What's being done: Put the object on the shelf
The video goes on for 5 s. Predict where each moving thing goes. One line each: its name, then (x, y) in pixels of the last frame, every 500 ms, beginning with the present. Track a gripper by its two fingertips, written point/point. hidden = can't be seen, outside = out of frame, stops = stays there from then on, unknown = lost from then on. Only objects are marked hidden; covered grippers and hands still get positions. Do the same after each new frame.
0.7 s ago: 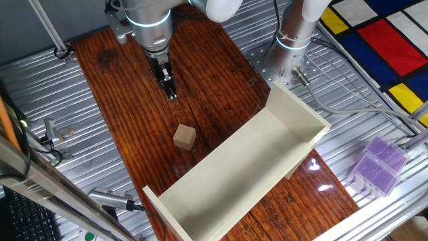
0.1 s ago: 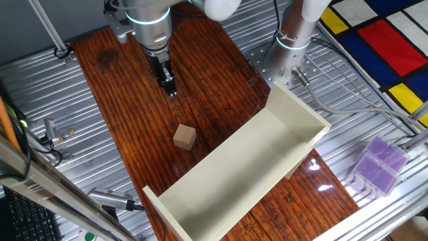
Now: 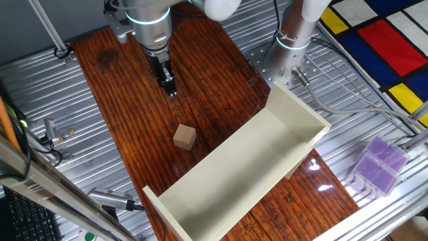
gripper: (171, 96)/(159, 78) (169, 92)/(162, 85) (166, 90)/(166, 90) (172, 109)/(172, 109) (175, 116)/(175, 116) (177, 120)/(173, 118) (183, 121)/(168, 114) (183, 120)/(167, 115) (185, 120)/(165, 113) (192, 131)/(173, 122) (194, 137)/(175, 128)

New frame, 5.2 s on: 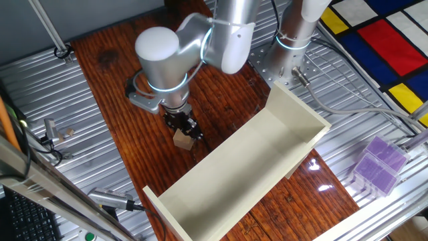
wooden cube: (185, 137) (182, 131) (184, 126) (192, 120) (200, 114) (202, 113) (201, 114) (213, 119) (229, 135) (235, 149) (235, 148)
gripper: (195, 139)/(176, 130) (190, 135)/(176, 128) (189, 123)/(176, 116) (199, 117)/(185, 107) (210, 115)/(196, 103) (209, 115)/(195, 103) (210, 114)/(194, 104) (220, 118)/(204, 107) (239, 137)/(223, 123) (244, 153)/(228, 138) (245, 152)/(226, 137)

